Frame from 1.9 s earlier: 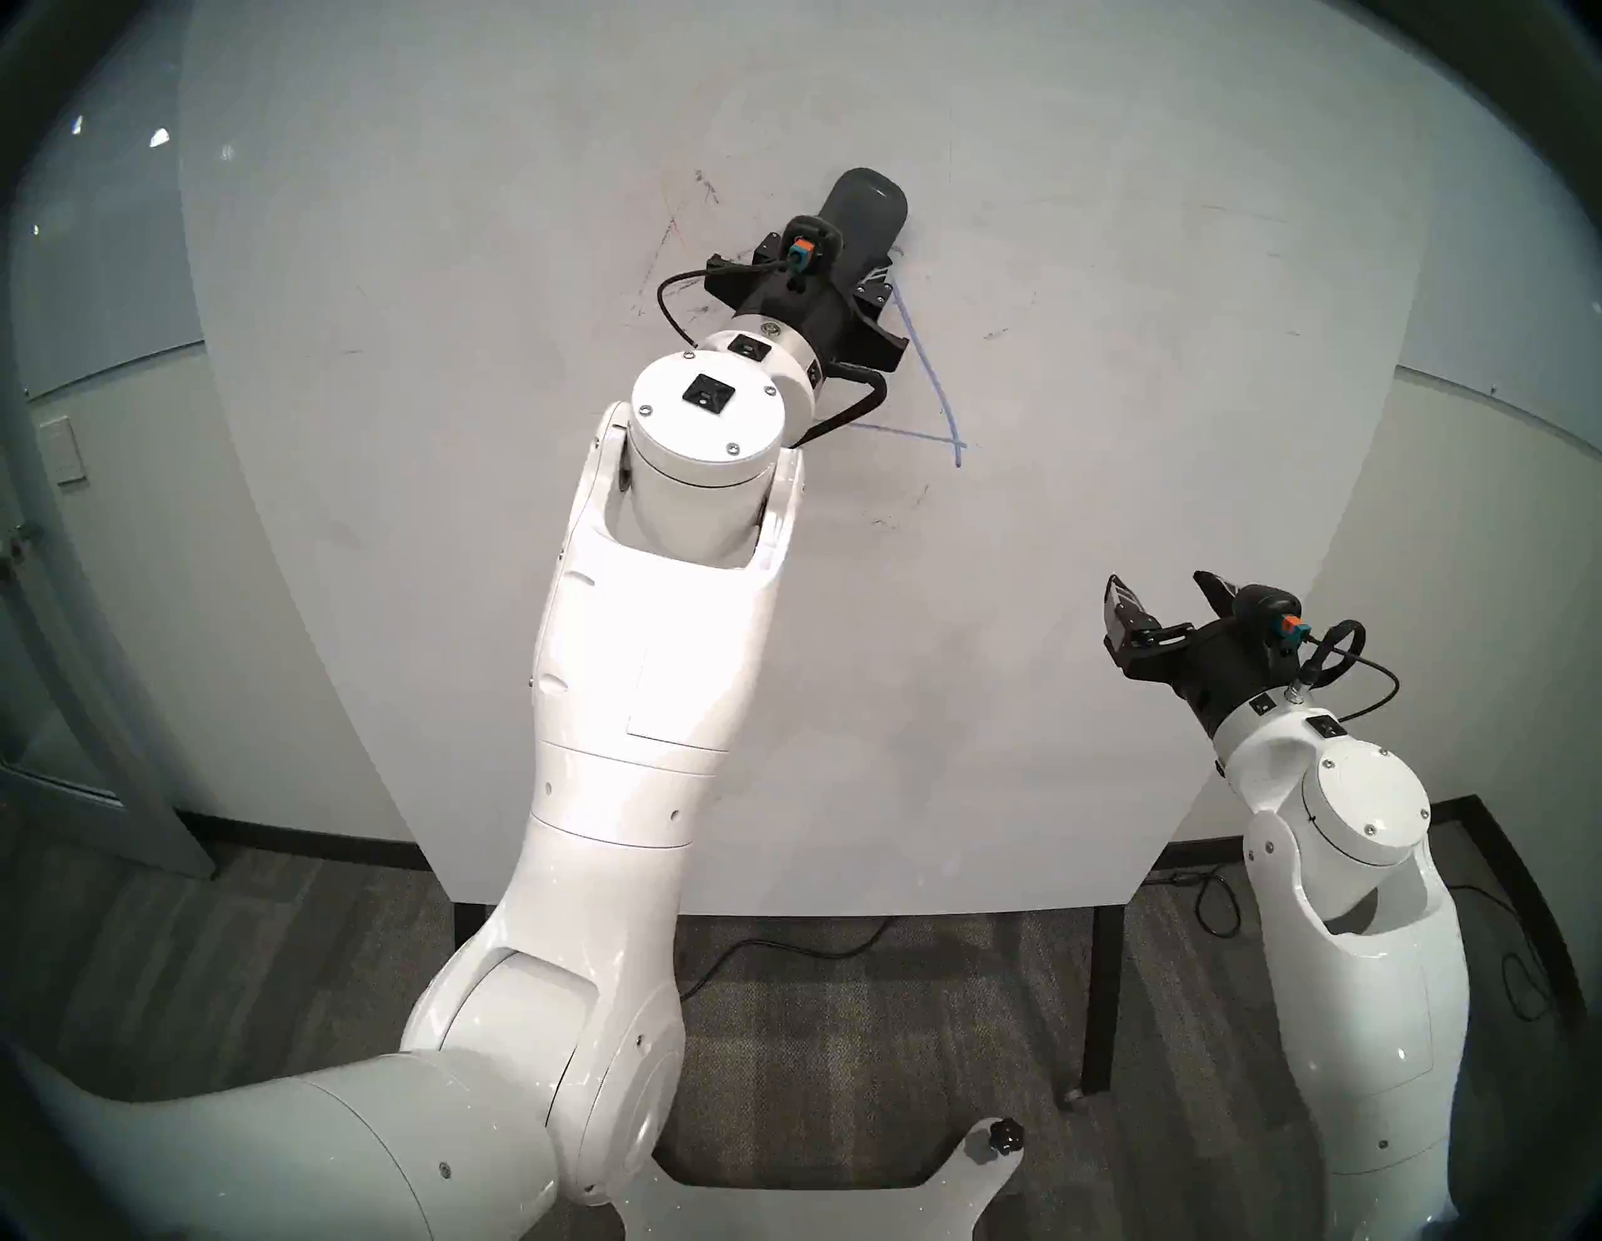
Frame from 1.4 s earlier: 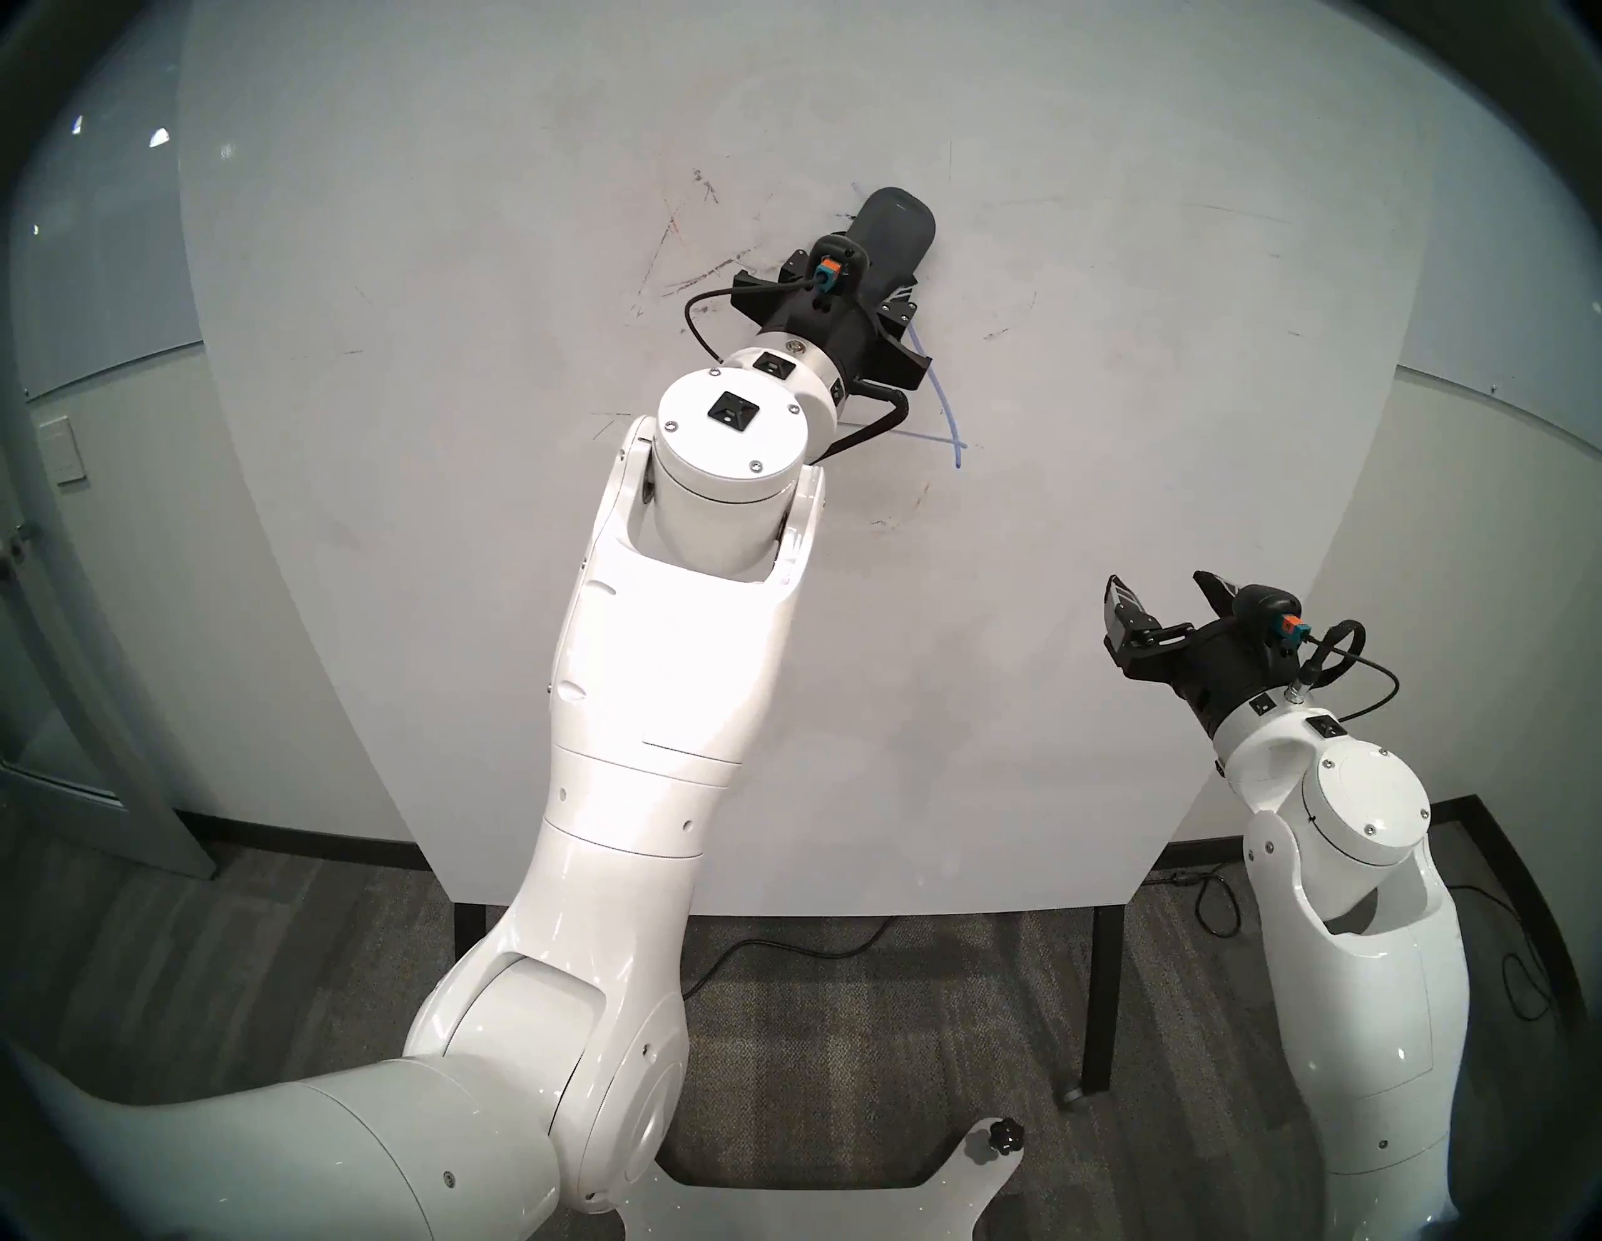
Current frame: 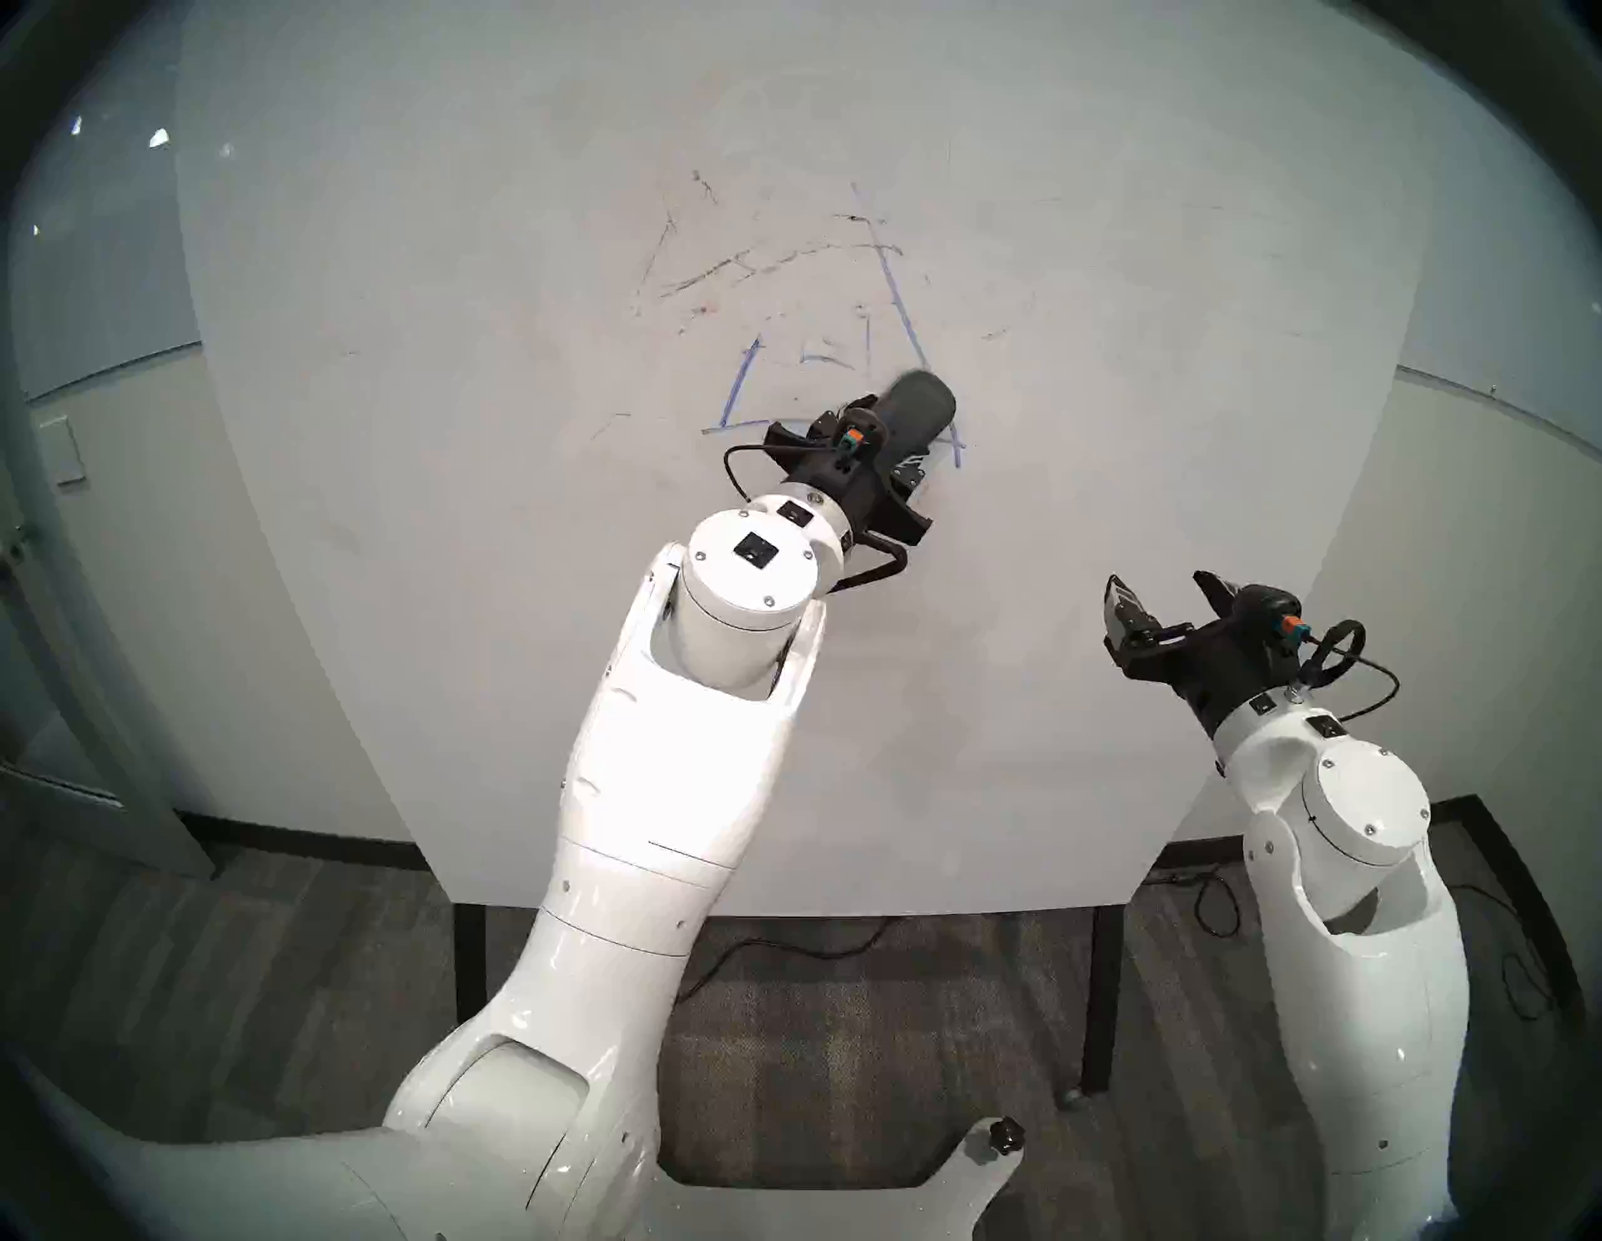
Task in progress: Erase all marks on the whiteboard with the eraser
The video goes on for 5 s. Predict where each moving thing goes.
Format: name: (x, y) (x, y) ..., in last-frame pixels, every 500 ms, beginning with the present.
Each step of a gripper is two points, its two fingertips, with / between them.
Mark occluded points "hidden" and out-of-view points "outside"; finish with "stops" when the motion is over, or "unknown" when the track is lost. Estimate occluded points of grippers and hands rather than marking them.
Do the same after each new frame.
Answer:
black whiteboard eraser: (896, 430) (894, 444) (893, 459) (889, 489) (886, 493) (867, 480) (825, 455) (758, 439) (714, 432) (687, 431) (688, 422)
robot's left gripper: (875, 413)/(917, 439) (874, 426)/(914, 452) (873, 441)/(912, 467) (873, 475)/(910, 502) (868, 472)/(906, 498) (847, 458)/(886, 482) (801, 425)/(843, 448) (741, 413)/(784, 433) (655, 413)/(701, 431) (648, 412)/(693, 429) (674, 402)/(720, 420)

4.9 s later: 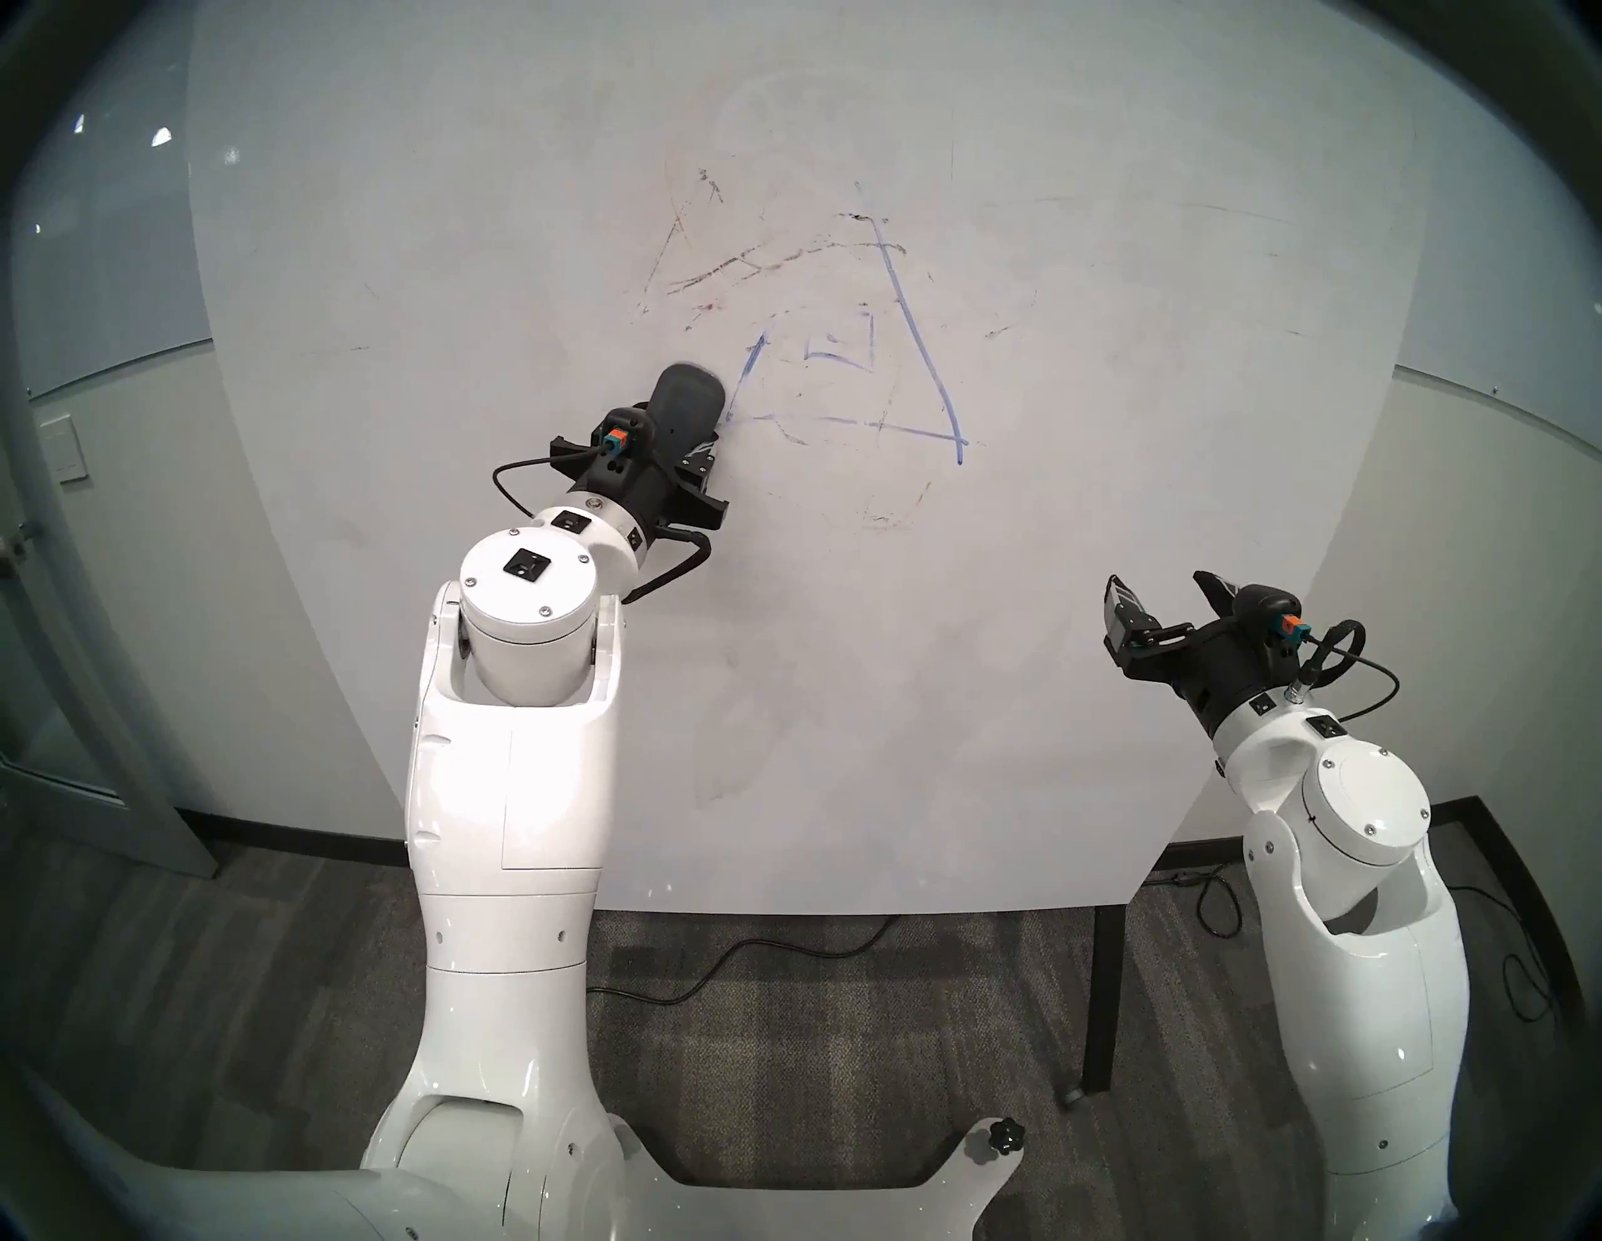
black whiteboard eraser: (676, 428) (738, 398) (811, 345) (747, 361) (722, 381) (725, 402) (739, 407) (773, 385) (753, 397) (732, 409) (711, 420)
robot's left gripper: (666, 406)/(711, 423) (734, 371)/(780, 390) (800, 322)/(848, 343) (728, 330)/(777, 348) (707, 394)/(754, 412) (712, 395)/(758, 412) (724, 385)/(770, 404) (768, 355)/(814, 377) (798, 324)/(844, 346) (729, 339)/(775, 357) (704, 405)/(748, 422)

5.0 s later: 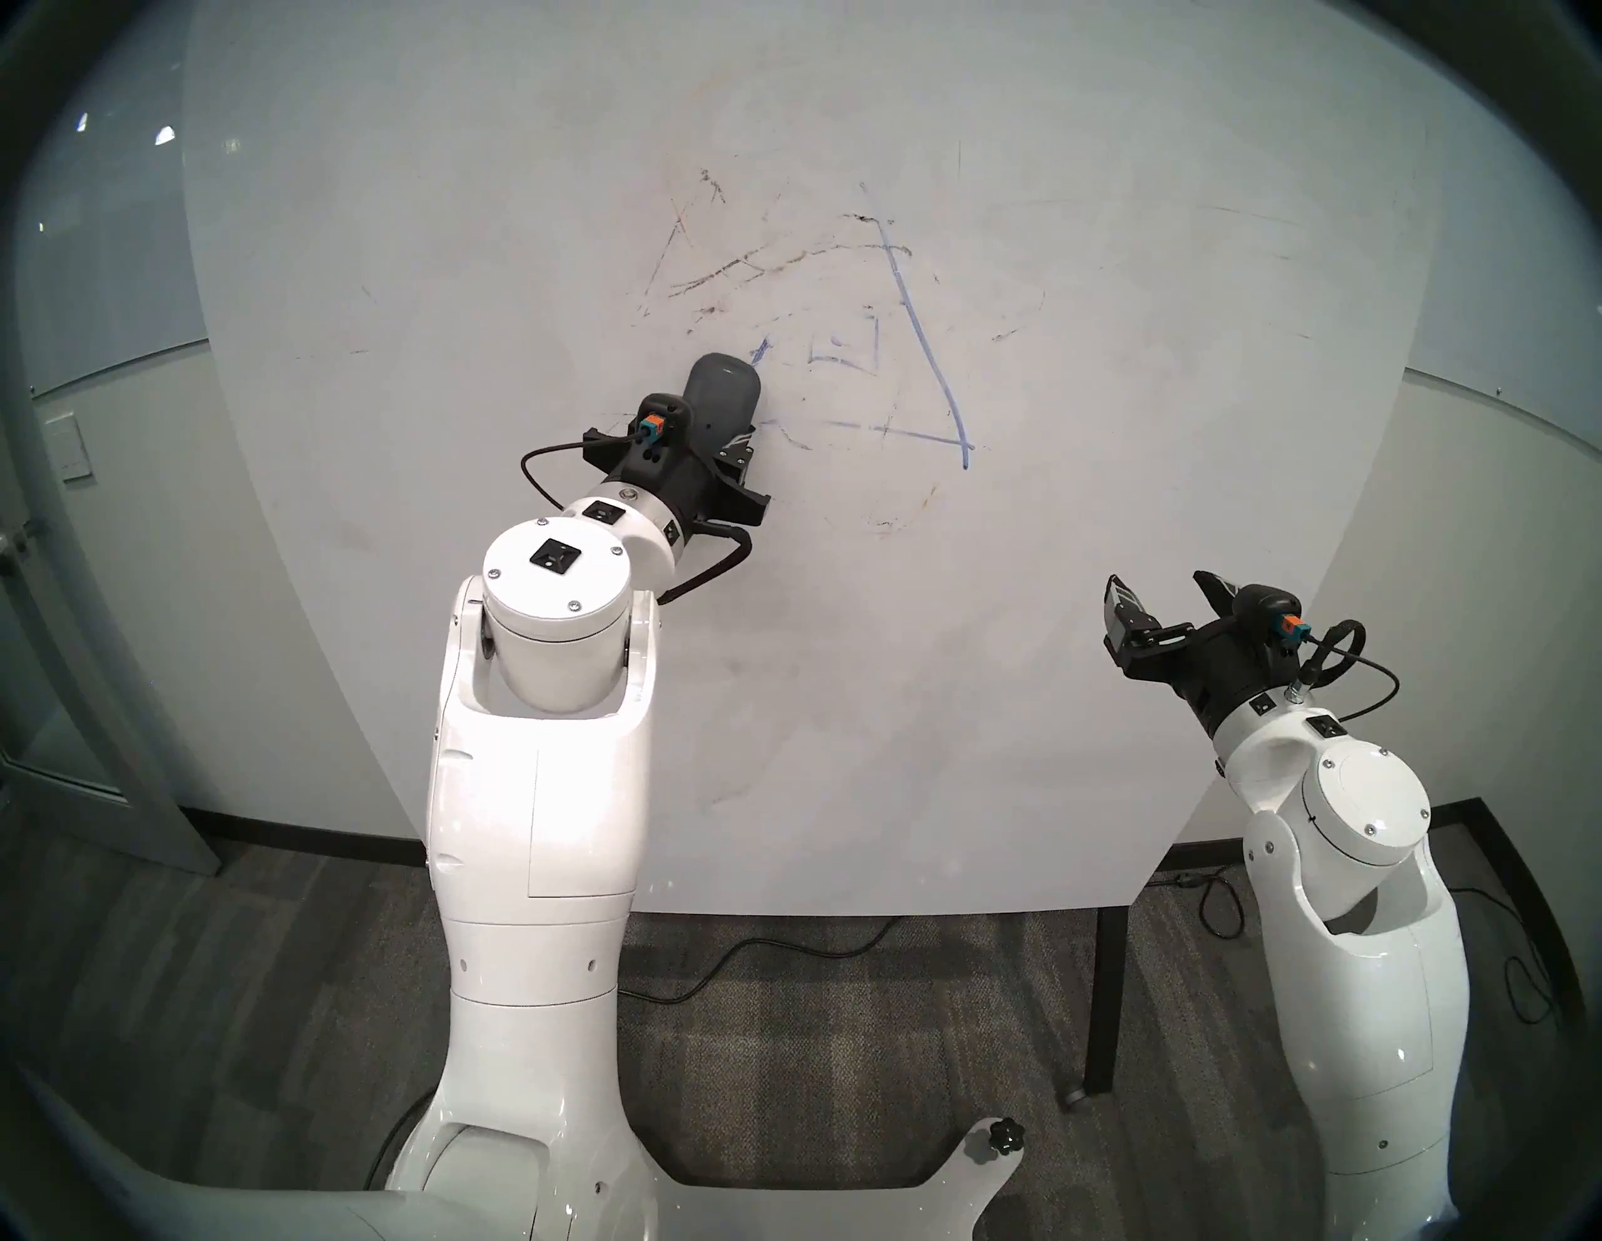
robot's left gripper: (704, 405)/(748, 422) (709, 410)/(752, 427) (708, 404)/(750, 423) (705, 401)/(752, 422) (698, 396)/(756, 421) (693, 387)/(765, 418) (690, 381)/(765, 413) (684, 346)/(766, 380) (687, 317)/(779, 353) (698, 355)/(789, 392) (667, 373)/(757, 411)

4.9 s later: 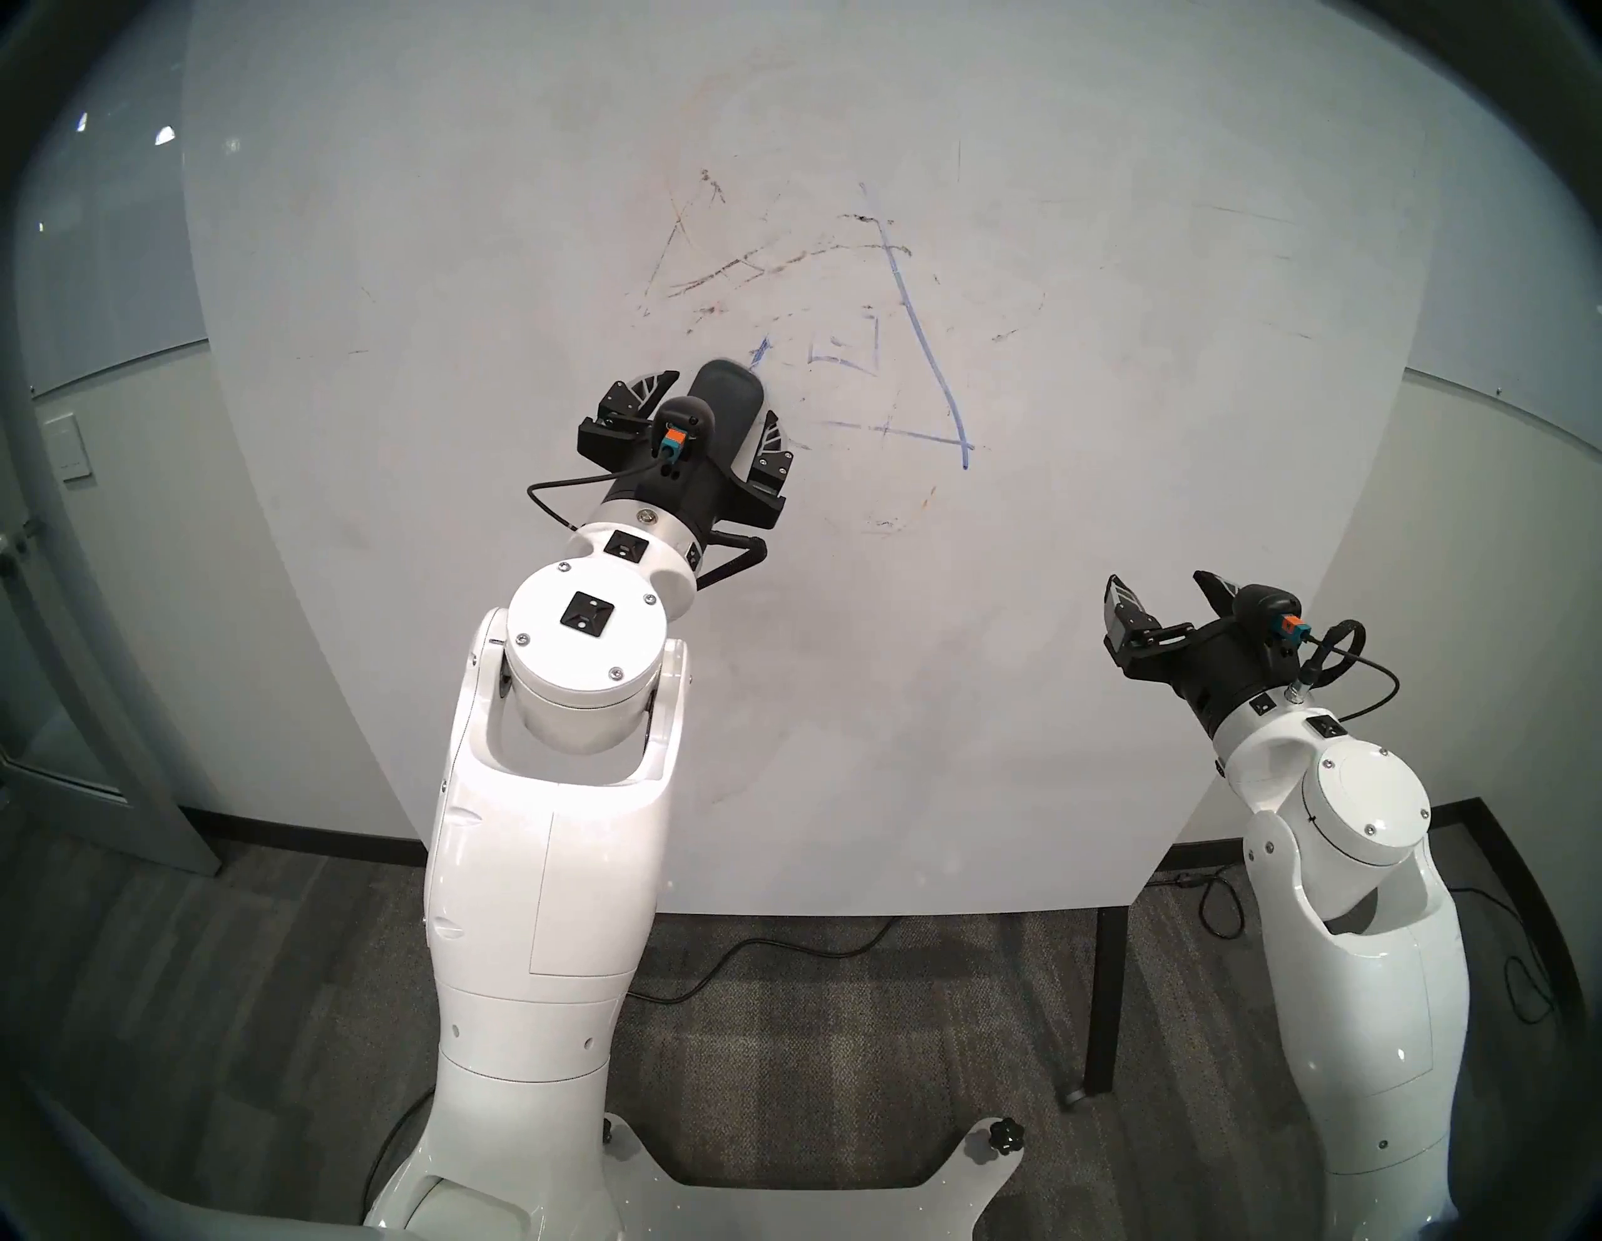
black whiteboard eraser: (716, 425) (716, 428) (716, 430) (716, 430) (716, 430) (716, 430) (716, 430) (711, 428) (711, 428) (713, 424) (738, 389)
robot's left gripper: (676, 369)/(767, 407) (666, 393)/(753, 429) (703, 404)/(737, 418) (679, 392)/(758, 423) (670, 388)/(760, 426) (680, 392)/(766, 431) (674, 397)/(758, 438) (676, 404)/(754, 442) (690, 411)/(742, 436) (696, 409)/(743, 432) (721, 372)/(769, 396)

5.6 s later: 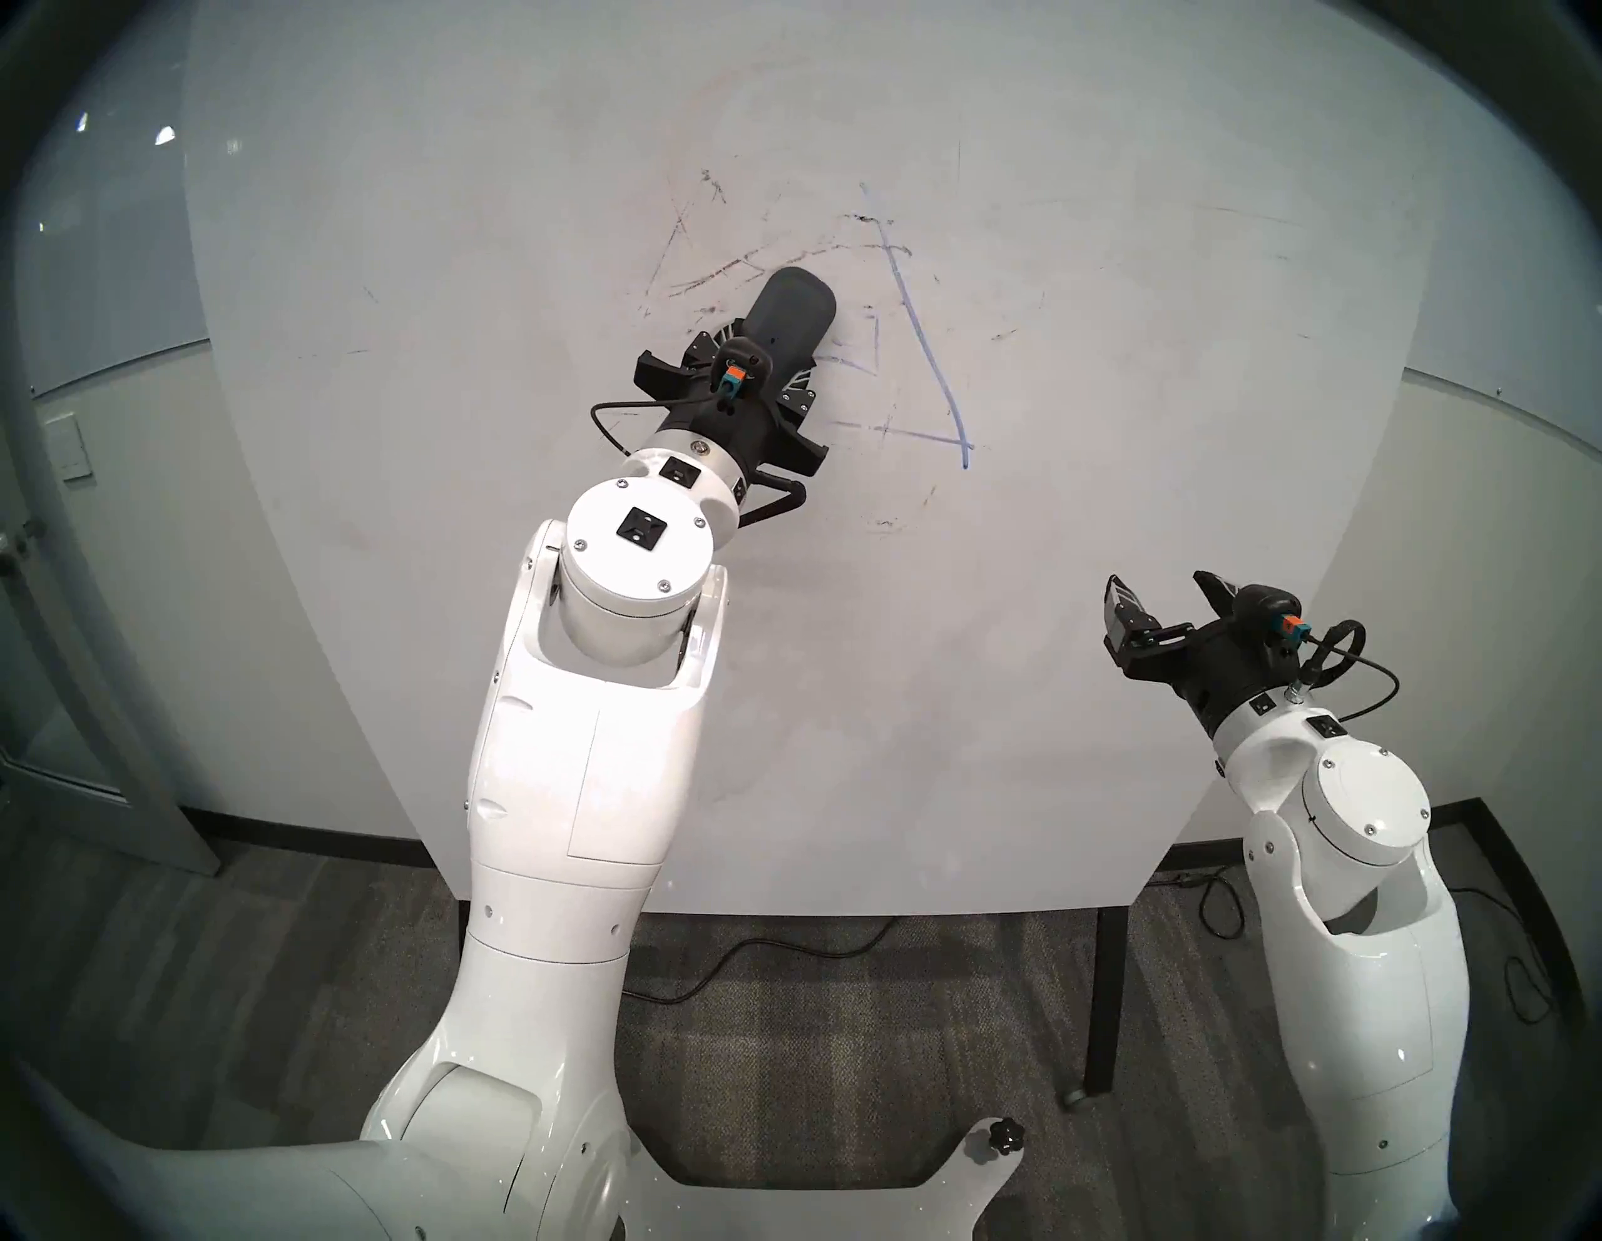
black whiteboard eraser: (776, 338) (805, 300) (831, 268) (842, 241) (869, 254) (890, 302) (902, 356) (909, 388) (909, 384) (909, 378) (896, 313)
robot's left gripper: (759, 318)/(807, 344) (789, 281)/(838, 309) (812, 246)/(862, 275) (826, 213)/(877, 242) (849, 224)/(898, 256) (888, 329)/(929, 365) (890, 370)/(927, 405) (890, 369)/(926, 404) (888, 362)/(925, 396) (886, 352)/(925, 386) (874, 286)/(917, 320)

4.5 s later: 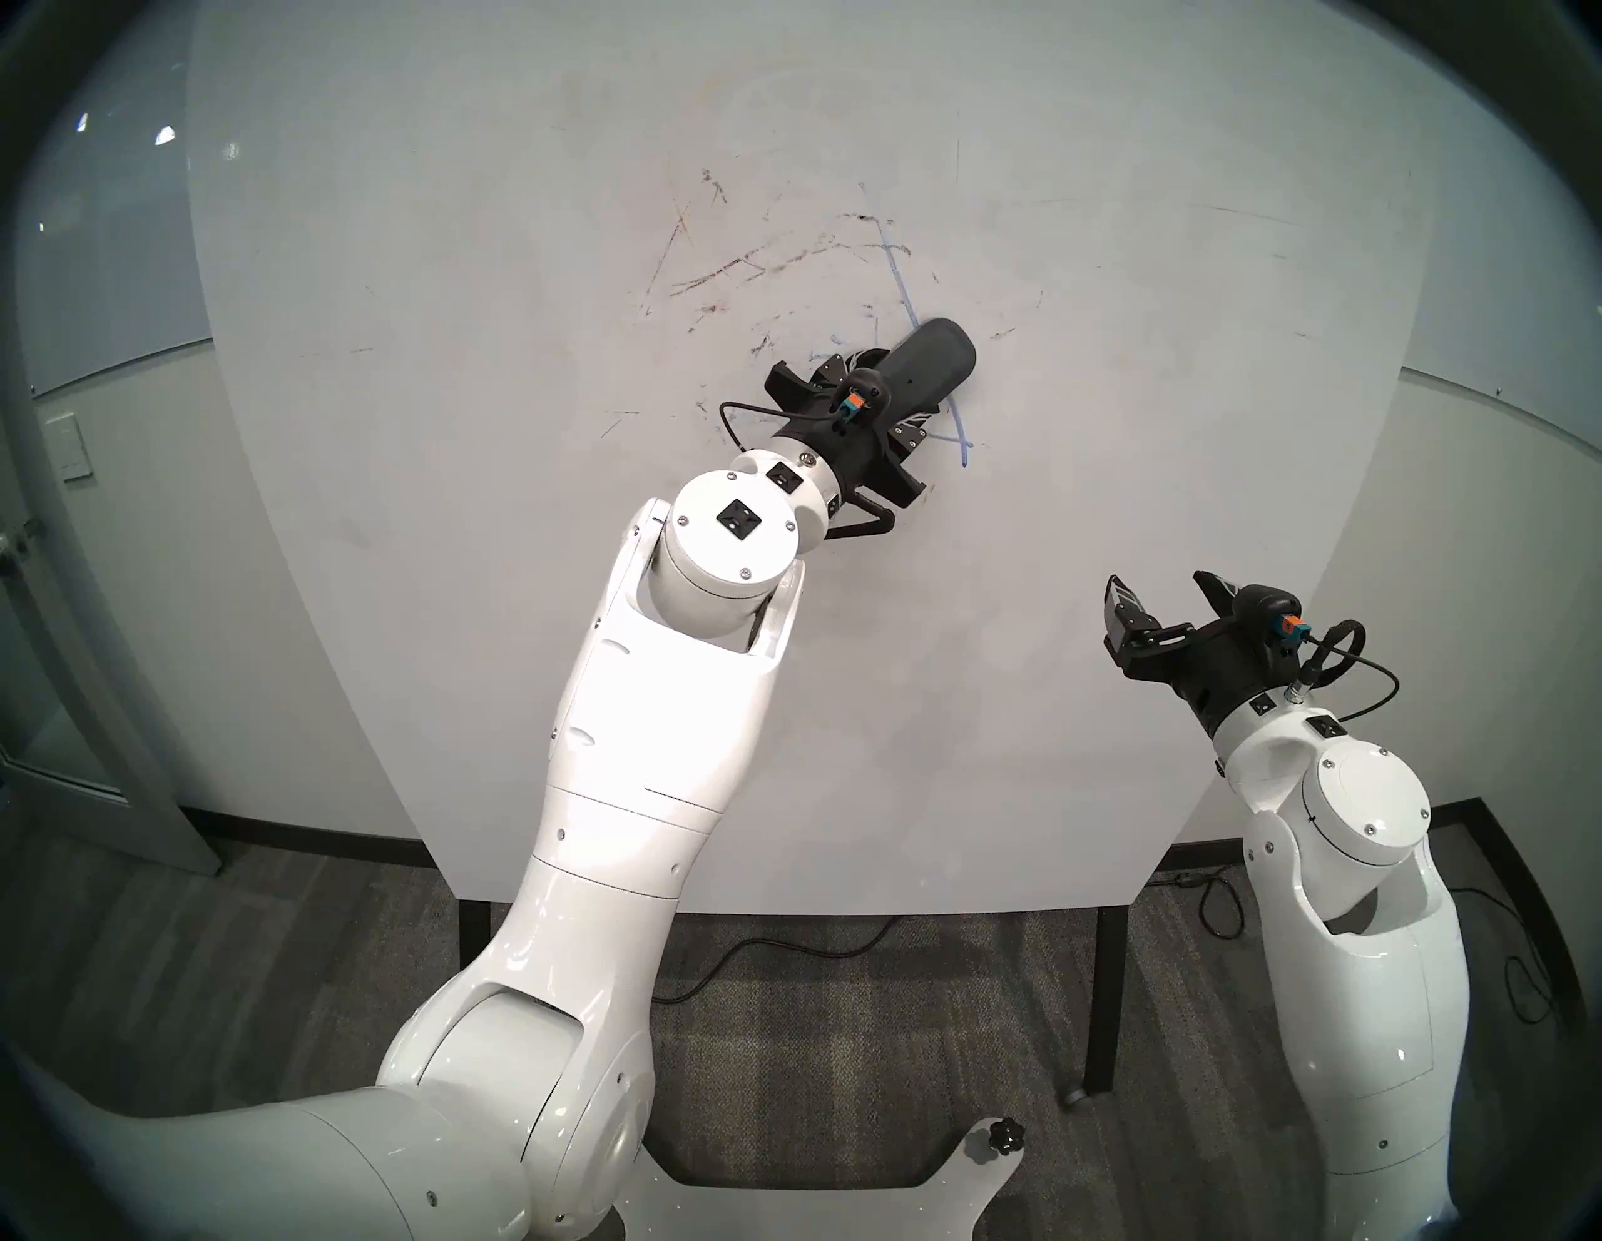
black whiteboard eraser: (909, 378) (896, 313) (879, 242) (886, 260) (889, 388) (887, 456) (890, 487) (906, 488) (924, 483) stops
robot's left gripper: (886, 352)/(925, 386) (874, 286)/(917, 320) (853, 212)/(899, 244) (865, 222)/(910, 259) (873, 385)/(909, 422) (870, 439)/(902, 474) (878, 468)/(908, 504) (894, 464)/(924, 499) (913, 458)/(944, 493) (910, 453)/(944, 486) (911, 449)/(947, 480)

